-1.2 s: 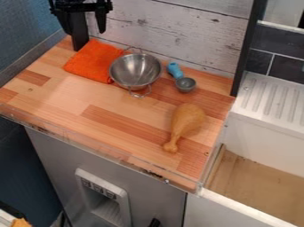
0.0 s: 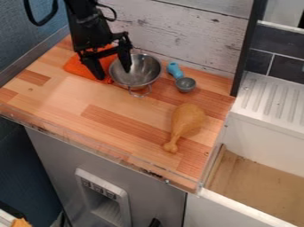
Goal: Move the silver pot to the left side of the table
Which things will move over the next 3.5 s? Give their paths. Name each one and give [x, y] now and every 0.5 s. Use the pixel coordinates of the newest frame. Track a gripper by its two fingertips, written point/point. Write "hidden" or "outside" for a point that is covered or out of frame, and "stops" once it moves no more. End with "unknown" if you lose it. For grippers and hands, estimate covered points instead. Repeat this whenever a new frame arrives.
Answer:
silver pot: [136, 72] [142, 74] [144, 72] [120, 68] [83, 68] [62, 74] [54, 83] [47, 85]
orange cloth: [97, 62] [100, 64] stops
black robot gripper: [102, 79]/[128, 72] [112, 82]/[126, 78] [117, 79]/[124, 78] [92, 76]/[98, 75] [52, 79]/[59, 77] [32, 86]/[39, 84] [25, 96]/[32, 93] [14, 101]/[28, 98]

